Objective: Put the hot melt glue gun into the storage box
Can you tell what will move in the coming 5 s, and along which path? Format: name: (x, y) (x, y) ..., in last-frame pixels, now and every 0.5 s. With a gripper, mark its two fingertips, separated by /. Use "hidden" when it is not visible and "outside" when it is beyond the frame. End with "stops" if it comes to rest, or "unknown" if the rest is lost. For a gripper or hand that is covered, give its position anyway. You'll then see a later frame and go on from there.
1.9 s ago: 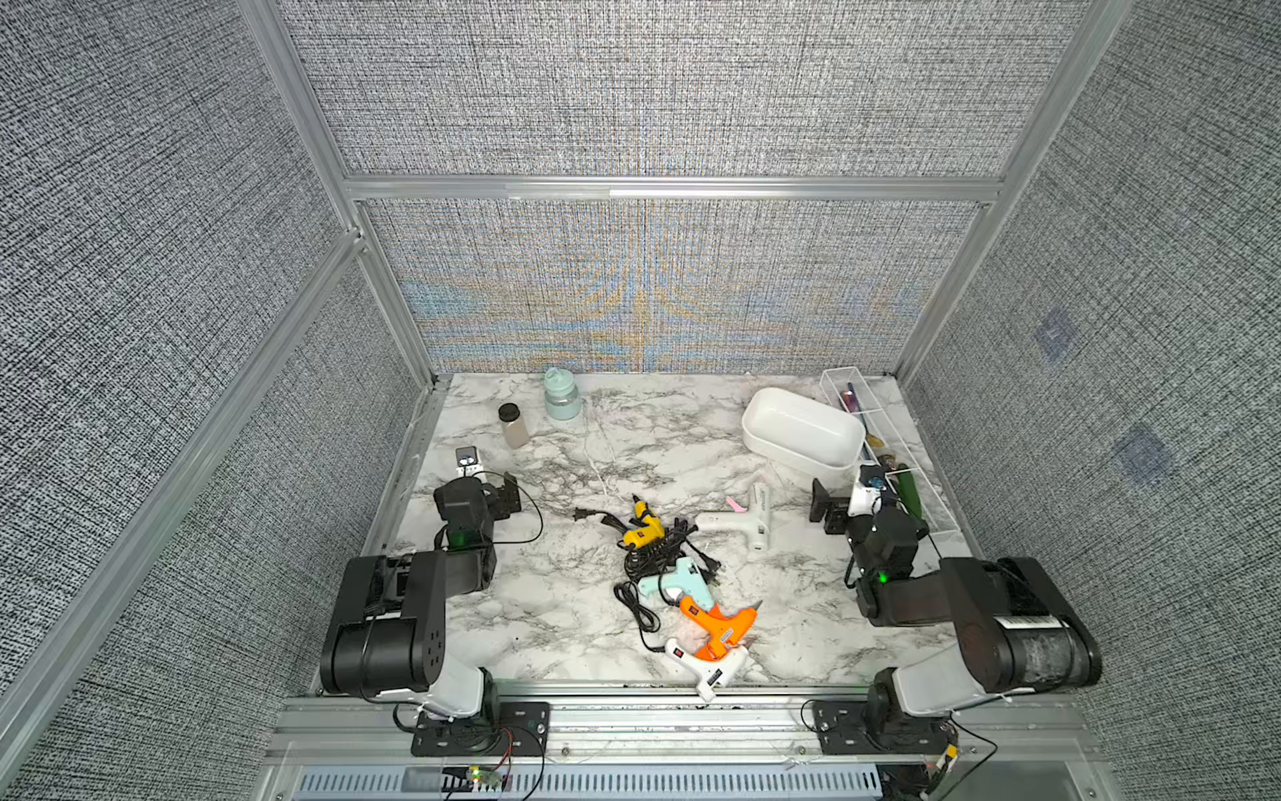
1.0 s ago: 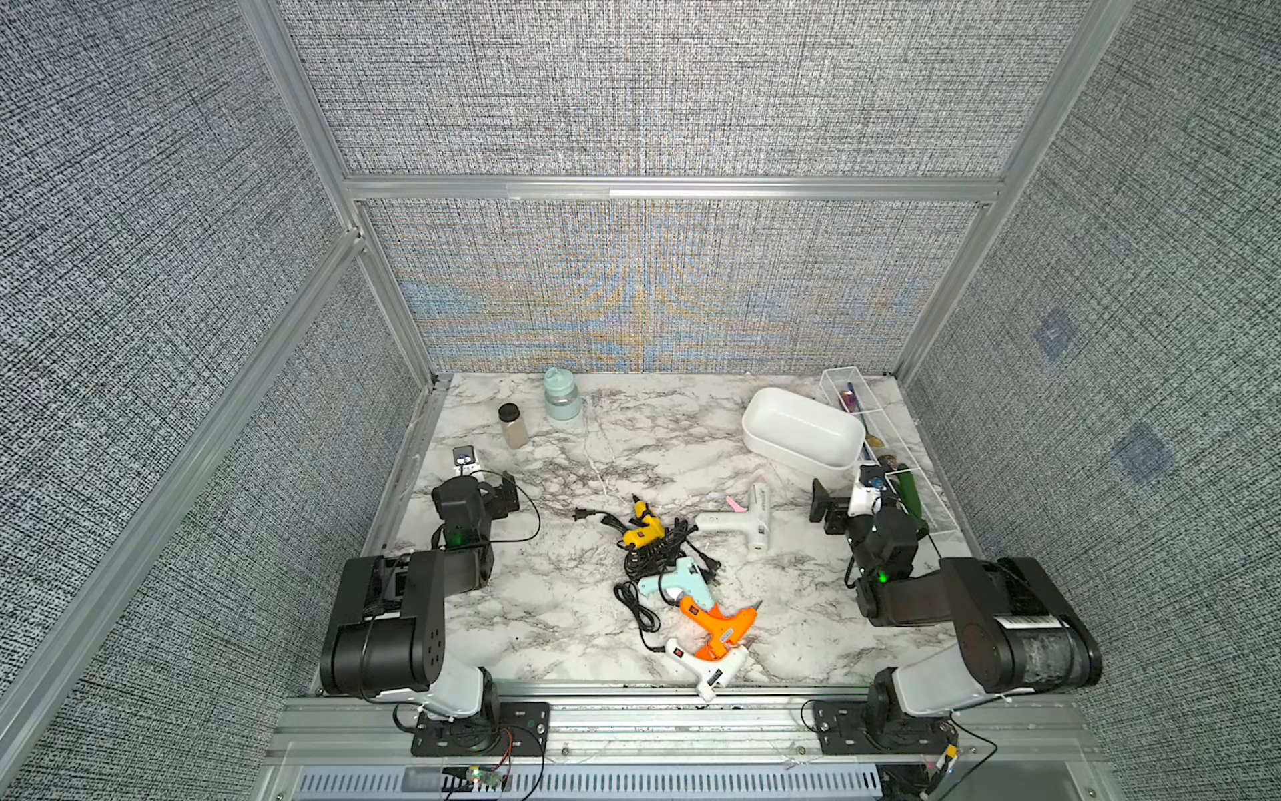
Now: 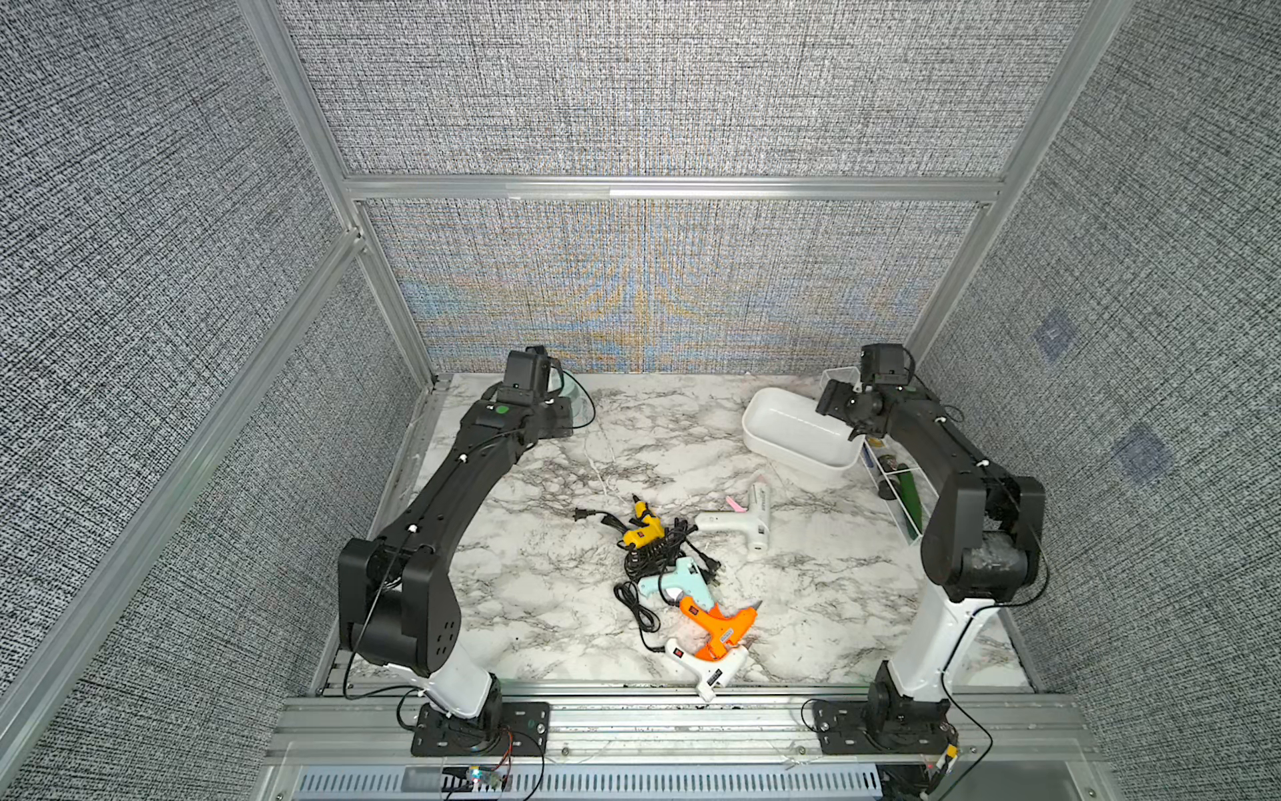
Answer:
white storage box: (803, 435) (803, 435) (803, 435) (771, 419) (697, 426) (672, 445) stops
yellow glue gun: (643, 527) (643, 527) (643, 527) (643, 527) (643, 527) (643, 527) (643, 527) (643, 527) (643, 527) (642, 524) (634, 464)
robot's left gripper: (545, 416)/(563, 414) (575, 440)/(586, 440) (578, 443)/(584, 442) (575, 439)/(581, 439) (564, 442)/(570, 442) (553, 459)/(579, 459) (627, 492)/(653, 504) (639, 521)/(662, 542) (622, 524)/(644, 547) (628, 539)/(638, 550) (612, 492)/(628, 504)
robot's right gripper: (824, 402)/(862, 418) (834, 441)/(867, 463) (843, 455)/(861, 468) (829, 442)/(832, 443) (745, 413)/(748, 413) (718, 445)/(729, 445) (741, 405)/(772, 406) (778, 424)/(811, 428) stops

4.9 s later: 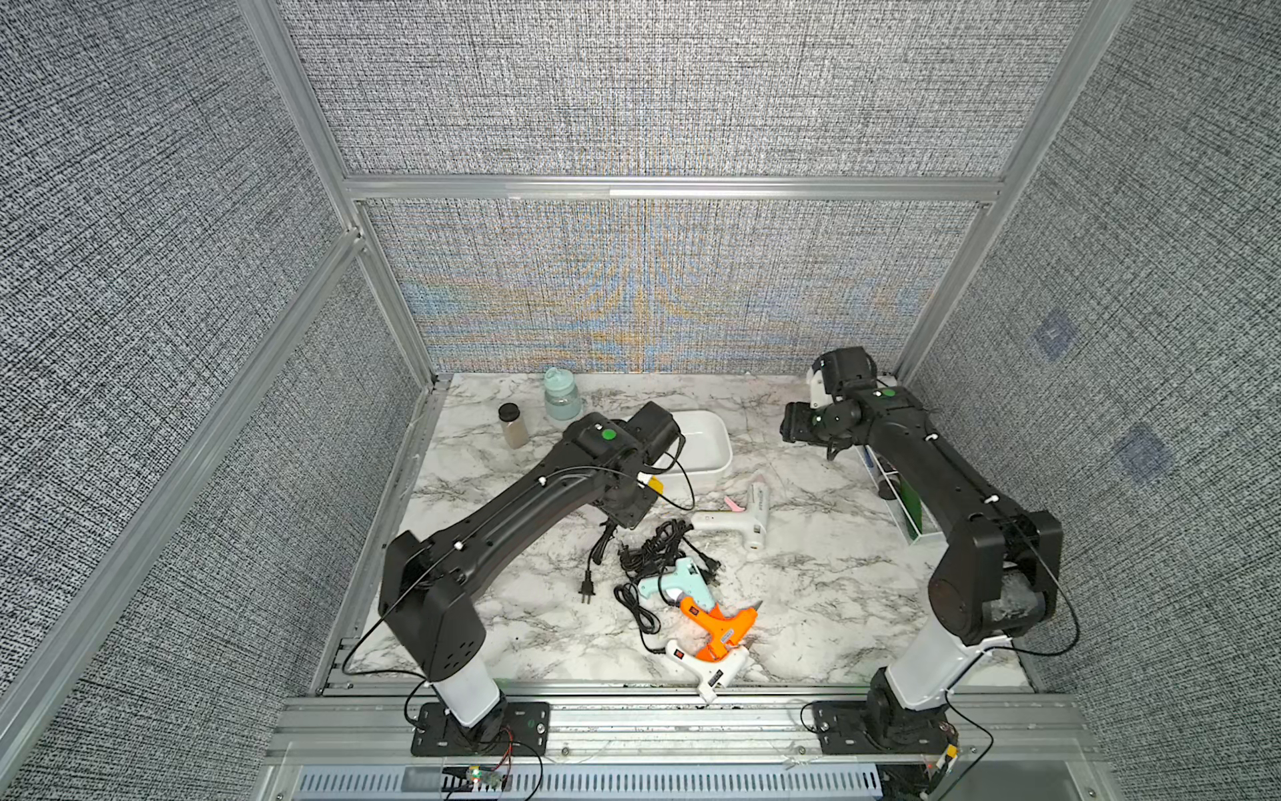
yellow glue gun: (637, 479) (621, 370) (621, 341) (632, 387) (668, 415) (691, 458) stops
robot's left gripper: (614, 502)/(629, 513) (611, 407)/(631, 412) (639, 362)/(657, 361) (645, 414)/(661, 412) (678, 438)/(693, 437) (685, 474)/(701, 476) (682, 459)/(717, 467) (692, 454)/(716, 459) (695, 457)/(723, 461) (650, 431)/(691, 435) (568, 474)/(611, 471)
robot's right gripper: (782, 429)/(815, 433) (782, 435)/(814, 440) (792, 441)/(825, 447) (800, 449)/(834, 455) (800, 452)/(833, 458) (800, 453)/(833, 459) (800, 454)/(833, 460) (800, 454)/(833, 460) (800, 453)/(833, 460) (769, 468)/(801, 473) (737, 509)/(773, 517)

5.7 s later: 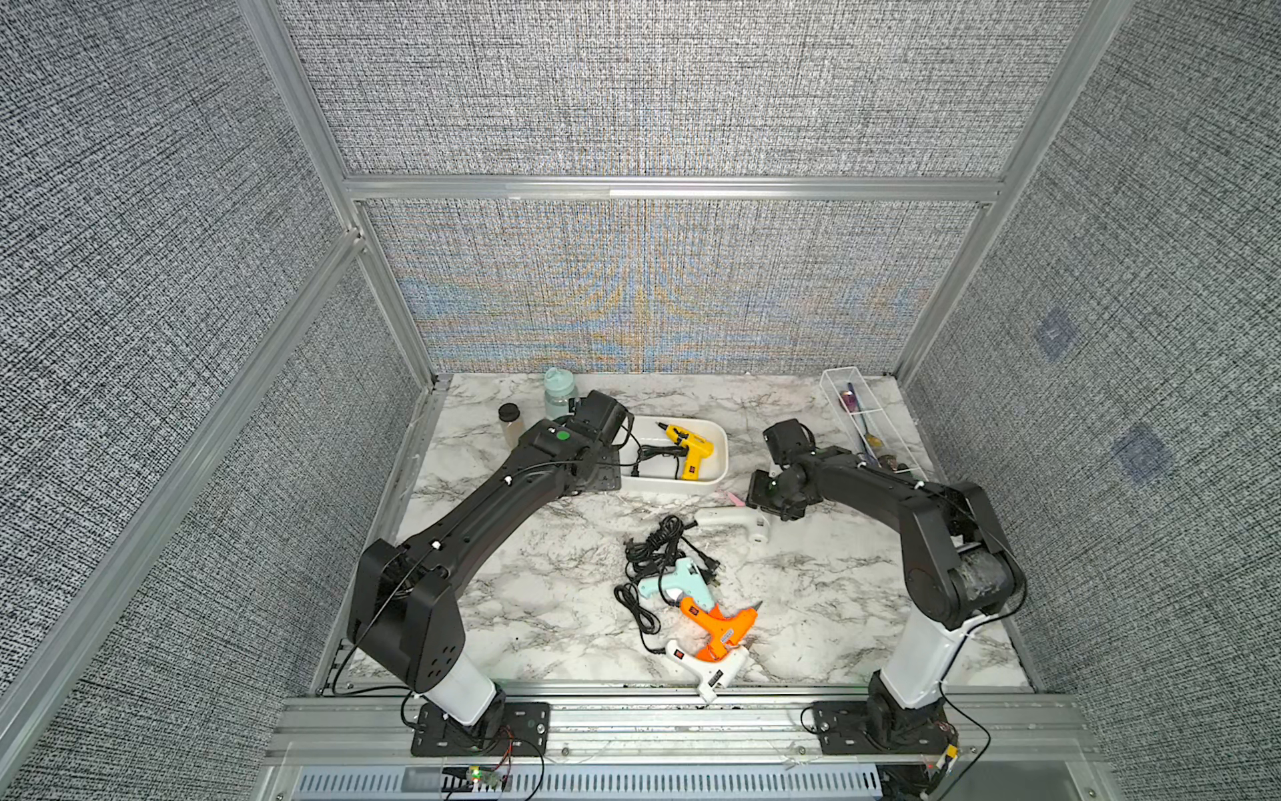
orange glue gun: (719, 625) (725, 629) (725, 629) (725, 629) (722, 626) (720, 608) (732, 553) stops
large white glue gun with pink trigger: (743, 517) (771, 523) (773, 521) (773, 521) (773, 521) (773, 521) hidden hidden hidden hidden hidden
robot's left gripper: (563, 476)/(606, 474) (604, 516)/(646, 521) (572, 538)/(616, 536) (554, 519)/(596, 512) stops
robot's right gripper: (750, 503)/(773, 510) (767, 488)/(810, 497) (719, 561)/(762, 579) (739, 608)/(770, 648) (741, 606)/(759, 632) (753, 592)/(756, 596) (745, 529)/(770, 544) (726, 545)/(753, 560) (722, 540)/(758, 564) (737, 542)/(769, 572) (747, 555)/(761, 569)

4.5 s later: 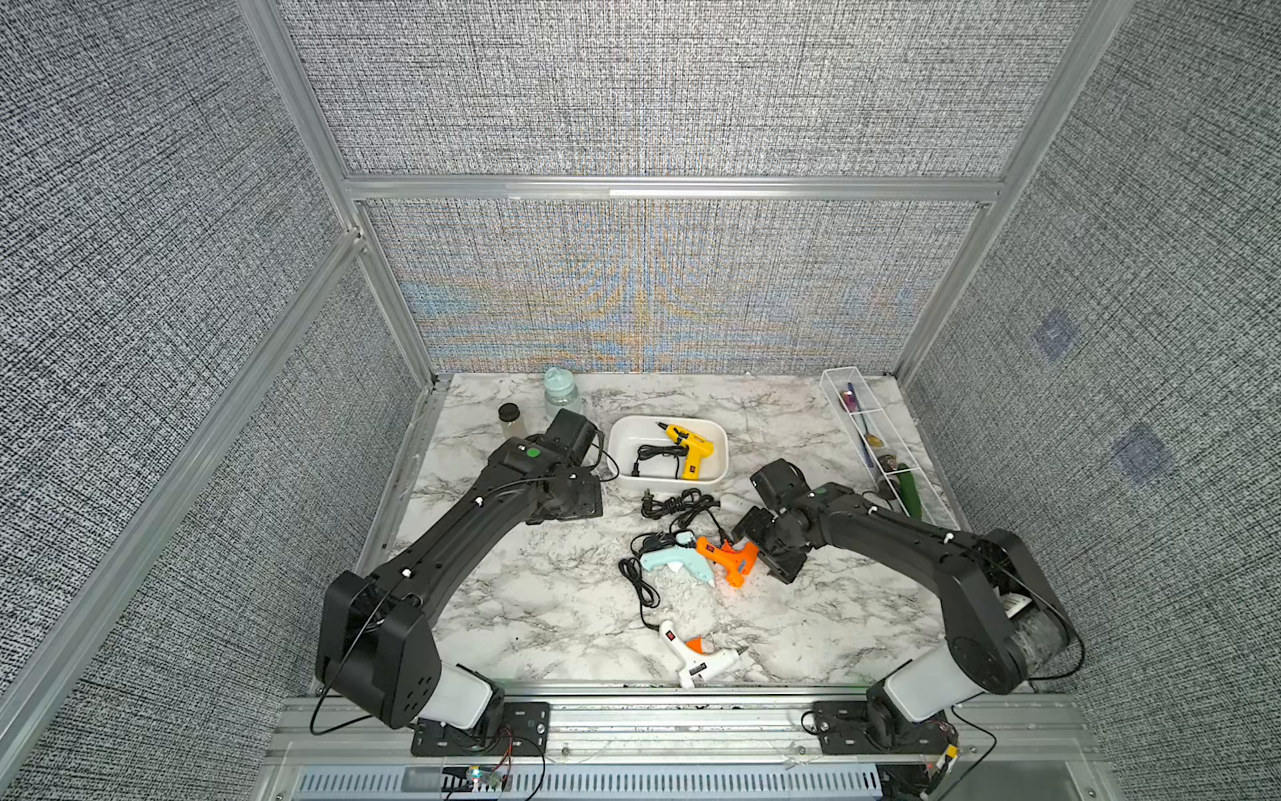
orange glue gun: (731, 559) (733, 559) (721, 492) (707, 429) (694, 388) (686, 429) (683, 463) (691, 475) stops
robot's left gripper: (550, 511)/(592, 506) (551, 511)/(592, 506) (549, 504)/(590, 498) (532, 495)/(574, 486) (526, 498)/(568, 489) (526, 502)/(567, 493) (526, 503)/(567, 494) (525, 498)/(567, 489) (525, 499)/(567, 489) (547, 507)/(588, 504) (591, 540)/(631, 539)
robot's right gripper: (737, 542)/(769, 572) (747, 555)/(761, 569) (735, 472)/(748, 480) (720, 384)/(736, 388) (711, 349)/(726, 353) (698, 400)/(712, 403) (691, 440)/(704, 441) (699, 459)/(713, 462) (705, 457)/(727, 464) (700, 419)/(735, 431) (692, 560)/(730, 557)

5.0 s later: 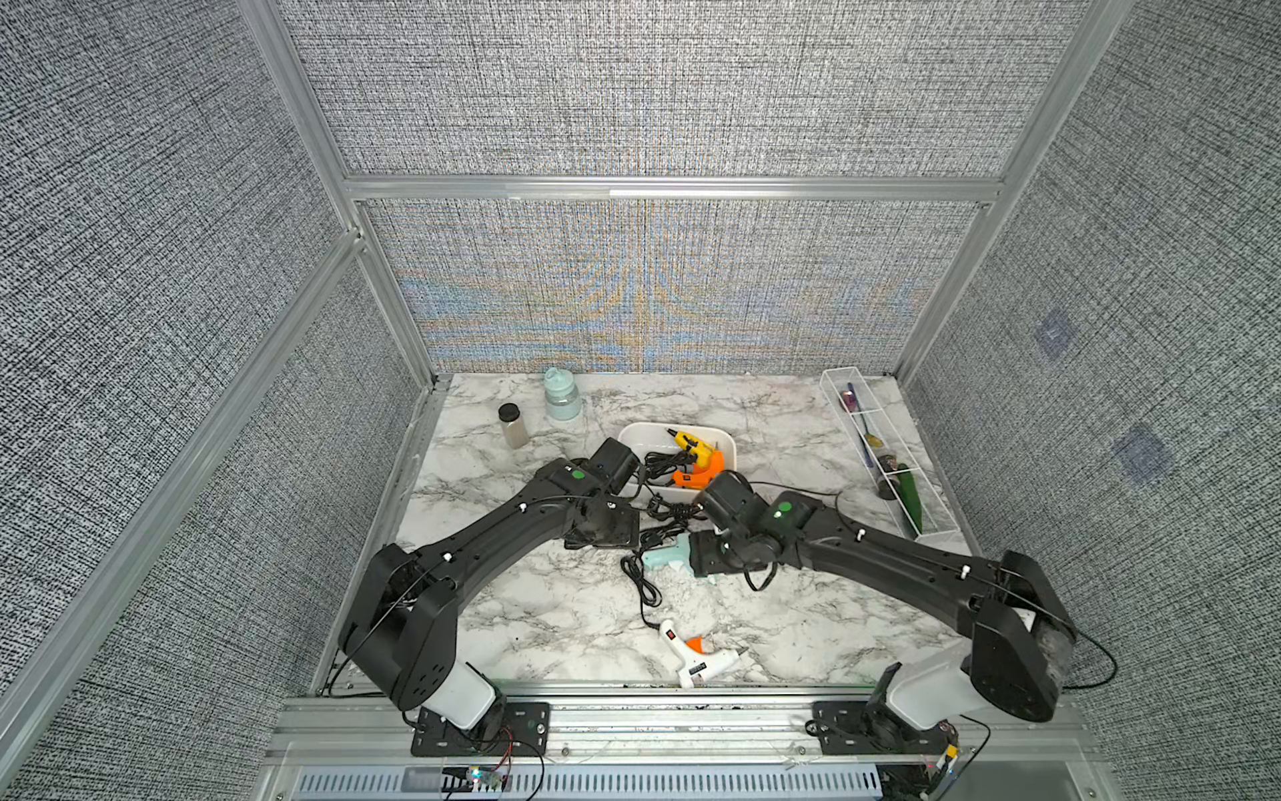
small white glue gun with orange trigger: (699, 657) (699, 657) (699, 657) (693, 653) (692, 619) (691, 538) (695, 445) (699, 401) (694, 417) (693, 438) (703, 444)
robot's left gripper: (591, 540)/(631, 539) (557, 521)/(597, 513) (541, 530)/(582, 521) (530, 527)/(571, 517) (517, 530)/(559, 520) stops
robot's right gripper: (692, 560)/(730, 557) (717, 602)/(752, 633) (710, 631)/(741, 669) (702, 645)/(729, 679) (712, 616)/(721, 632) (702, 528)/(717, 534) (708, 417)/(724, 415) (718, 365)/(734, 361) (709, 394)/(724, 391) (713, 406)/(728, 406) (733, 406)/(748, 406)

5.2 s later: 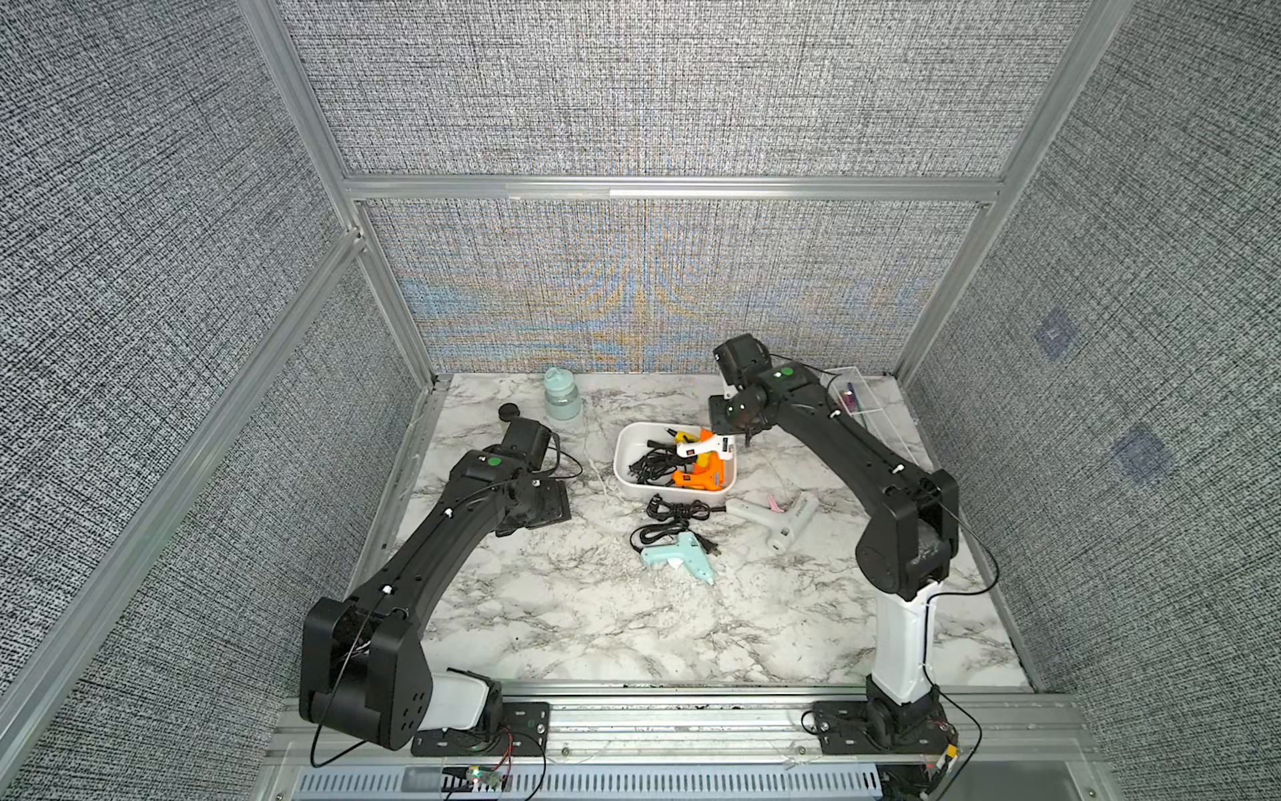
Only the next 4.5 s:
small white glue gun with orange trigger: (707, 447) (681, 454) (688, 467) (695, 484) stops
robot's left gripper: (521, 522)/(562, 512) (521, 519)/(562, 509) (520, 520)/(561, 510) (520, 524)/(561, 514) (518, 525)/(559, 514) (533, 521)/(574, 515) (650, 552)/(683, 577) (661, 557)/(682, 588) (661, 566)/(679, 595) (649, 571)/(664, 596)
robot's right gripper: (719, 422)/(734, 421) (687, 433)/(701, 431) (698, 455)/(713, 454) (708, 469)/(722, 470) (705, 479)/(724, 482) (704, 428)/(733, 431) (737, 487)/(766, 495) (778, 473)/(807, 485) stops

